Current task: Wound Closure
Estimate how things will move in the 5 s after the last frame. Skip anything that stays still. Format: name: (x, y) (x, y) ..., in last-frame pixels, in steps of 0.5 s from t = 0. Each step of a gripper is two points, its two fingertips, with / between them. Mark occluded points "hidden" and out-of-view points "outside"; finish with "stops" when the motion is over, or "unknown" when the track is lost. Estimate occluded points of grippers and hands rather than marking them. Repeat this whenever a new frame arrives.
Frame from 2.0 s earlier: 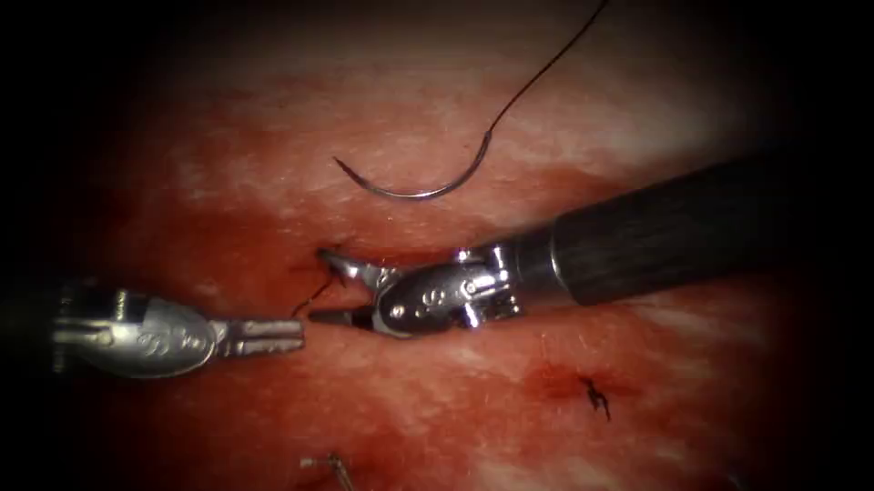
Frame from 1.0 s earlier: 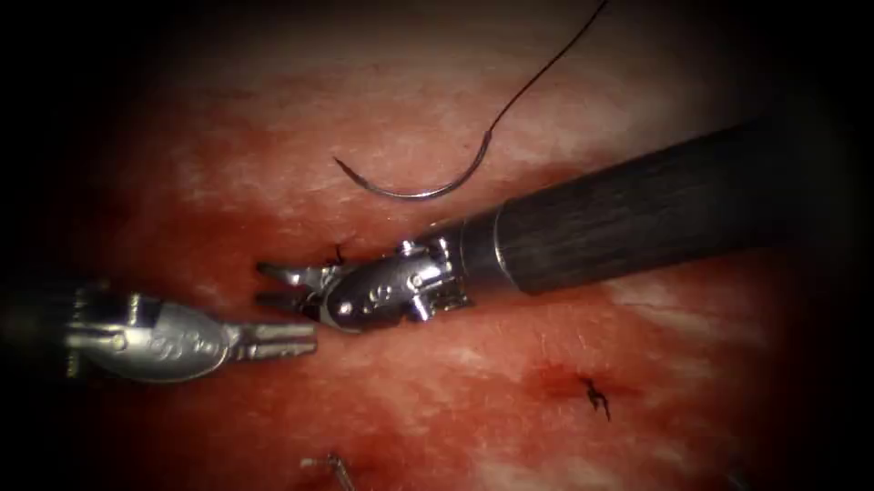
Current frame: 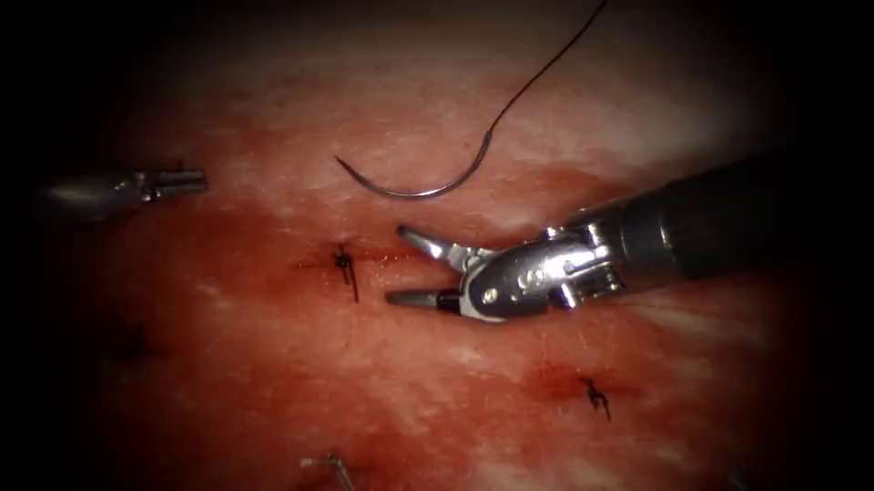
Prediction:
curved suture needle with black thread: (421, 177) (421, 177) (421, 177) (421, 177) (421, 177) (421, 177) (420, 172) (417, 145) (411, 142) (408, 141) (413, 150)
left gripper: (203, 175)/(206, 187) (157, 138)/(164, 213) (143, 127)/(157, 230) (261, 139)/(272, 239) (284, 124)/(288, 209) (333, 144)/(335, 216) (356, 158)/(358, 216) (373, 187)/(371, 196) (364, 184)/(364, 196) (358, 183)/(359, 198) (361, 190)/(362, 206)
right gripper: (399, 229)/(386, 297) (407, 228)/(393, 293) (423, 222)/(406, 289) (478, 211)/(451, 274) (554, 220)/(529, 274) (541, 232)/(523, 291) (525, 234)/(504, 294) (513, 229)/(493, 289) (498, 189)/(480, 241) (480, 149)/(465, 195) (453, 120)/(439, 160)

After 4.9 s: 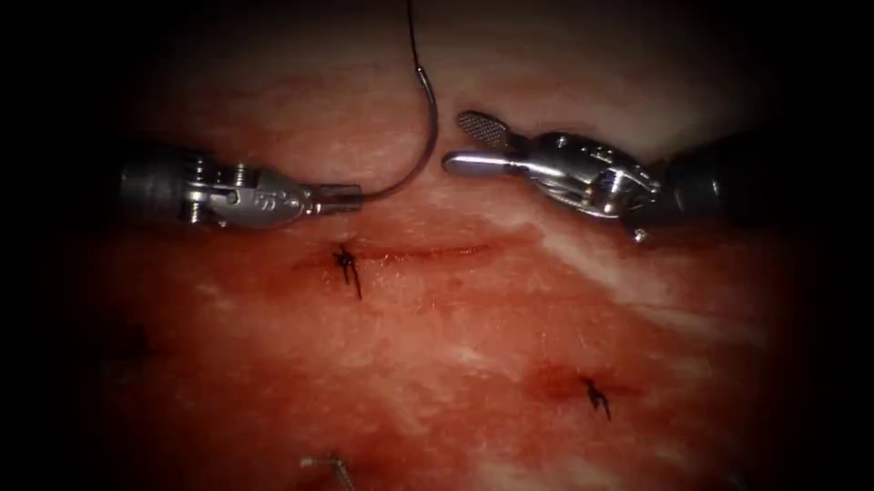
curved suture needle with black thread: (412, 149) (413, 153) (417, 158) (419, 164) (407, 168) (392, 174) (386, 182) (391, 177) (403, 169) (406, 175) (403, 181)
left gripper: (361, 190)/(362, 206) (362, 191)/(364, 207) (356, 178)/(360, 227) (353, 153)/(355, 251) (381, 145)/(371, 225) (403, 153)/(385, 211) (404, 177)/(394, 209) (409, 177)/(405, 191) (424, 160)/(420, 171) (424, 168)/(423, 180) (427, 174)/(425, 189)
right gripper: (459, 119)/(444, 162) (427, 125)/(420, 150) (417, 129)/(414, 145) (429, 132)/(426, 150) (419, 141)/(420, 164) (409, 150)/(415, 177) (405, 157)/(410, 183) (410, 136)/(404, 183) (427, 104)/(399, 173) (438, 100)/(404, 169) (420, 124)/(405, 156)

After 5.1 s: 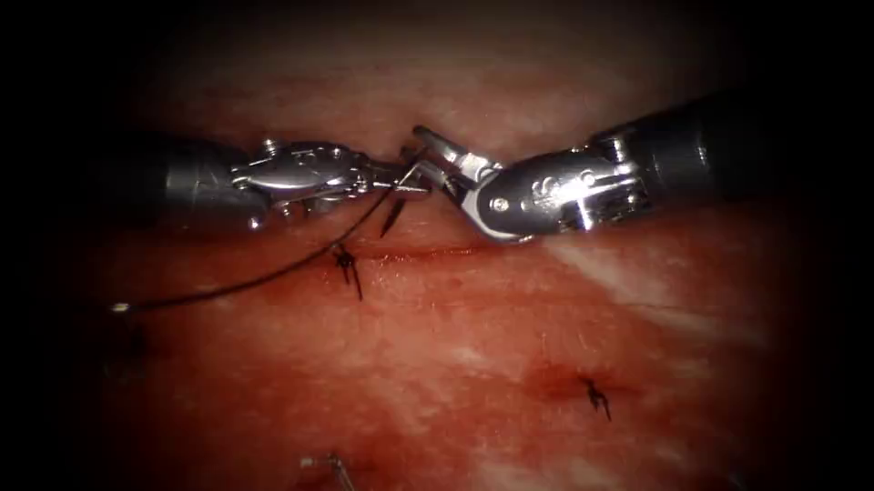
curved suture needle with black thread: (403, 183) (415, 185) (434, 185) (428, 189) (408, 194) (398, 198) (395, 203) (391, 210) (387, 254) (394, 284) (391, 293)
left gripper: (427, 175)/(426, 191) (399, 170)/(399, 215) (381, 209)/(388, 299) (415, 286)/(427, 371) (423, 301)/(432, 377) (420, 305)/(430, 377) (417, 304)/(427, 376) (418, 304)/(427, 377) (401, 286)/(410, 359) (385, 270)/(397, 341) (376, 271)/(393, 344)
right gripper: (415, 130)/(404, 153) (423, 130)/(412, 154) (435, 131)/(427, 154) (419, 137)/(416, 161) (396, 147)/(394, 171) (385, 155)/(383, 178) (382, 163)/(381, 184) (380, 170)/(379, 190) (373, 217)/(373, 235) (378, 253)/(377, 269) (375, 263)/(374, 278)

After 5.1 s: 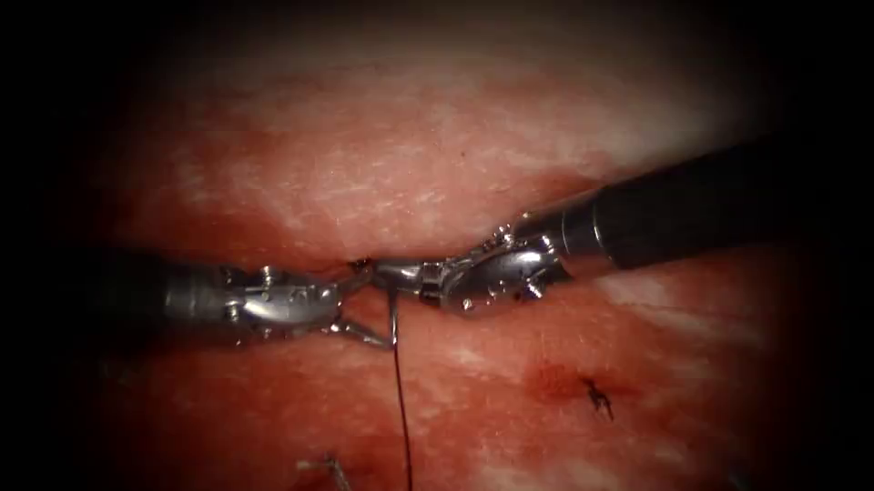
curved suture needle with black thread: (391, 295) (400, 278) (381, 289) (381, 283) (381, 277) (387, 270) (401, 263) (415, 255) (412, 244) (407, 235) (408, 232)
left gripper: (374, 271)/(392, 345) (374, 337)/(376, 386) (377, 340)/(376, 385) (375, 341)/(374, 386) (373, 342)/(372, 388) (374, 339)/(374, 387) (380, 332)/(381, 381) (387, 325)/(388, 376) (392, 314)/(396, 366) (396, 307)/(401, 358) (396, 306)/(399, 358)
right gripper: (374, 265)/(373, 280) (385, 244)/(385, 263) (367, 258)/(365, 277) (369, 251)/(366, 272) (371, 245)/(368, 266) (376, 239)/(373, 260) (388, 233)/(385, 253) (399, 226)/(396, 246) (396, 213)/(393, 233) (392, 203)/(389, 223) (392, 197)/(389, 218)

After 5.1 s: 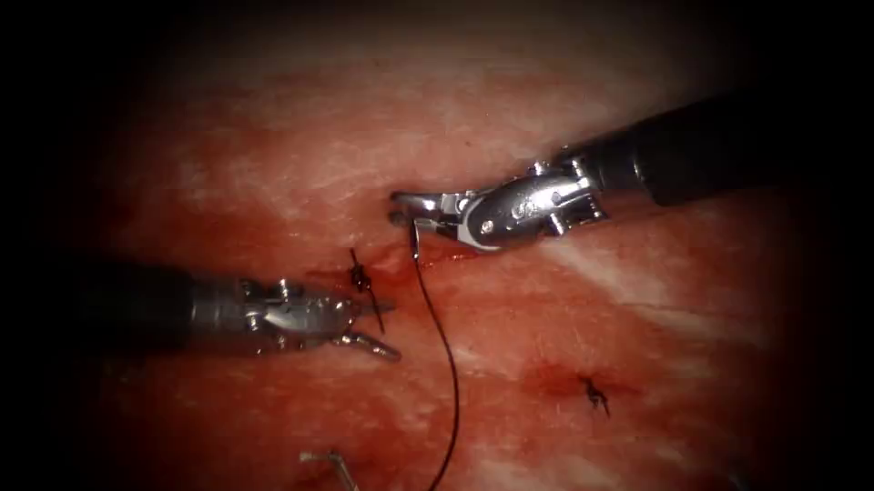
curved suture needle with black thread: (408, 232) (409, 223) (406, 210) (394, 193) (389, 188) (385, 192) (383, 198) (381, 205) (384, 229) (391, 265) (391, 261)
right gripper: (392, 196)/(389, 217) (393, 185)/(391, 205) (391, 169)/(389, 190) (382, 138)/(380, 159) (376, 123)/(373, 142) (368, 128)/(366, 144) (363, 140)/(361, 154) (358, 153)/(356, 164) (358, 185)/(356, 194) (362, 229)/(359, 239) (361, 207)/(361, 235)

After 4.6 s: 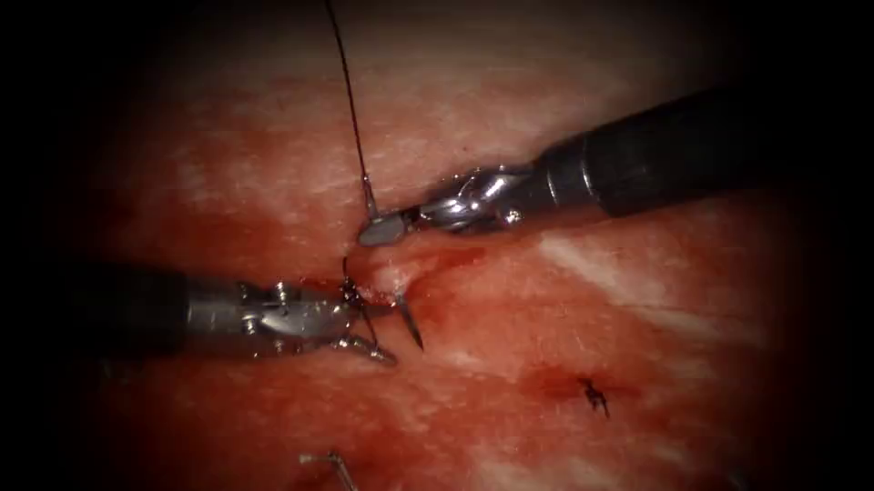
curved suture needle with black thread: (391, 266) (391, 259) (390, 253) (389, 251) (397, 273) (399, 279) (395, 265) (395, 262) (395, 259) (395, 255) (417, 336)
left gripper: (393, 310)/(396, 363) (392, 307)/(395, 361) (390, 306)/(393, 360) (389, 306)/(392, 359) (389, 307)/(392, 360) (388, 315)/(392, 374) (385, 327)/(392, 394) (390, 299)/(403, 365) (398, 274)/(414, 334) (415, 273)/(423, 292) (438, 346)/(440, 367)
right gripper: (362, 230)/(359, 240) (361, 202)/(361, 233) (356, 175)/(357, 226) (349, 172)/(346, 204) (358, 199)/(355, 218) (390, 194)/(384, 222) (434, 158)/(422, 200) (428, 167)/(416, 209) (423, 175)/(411, 215) stops

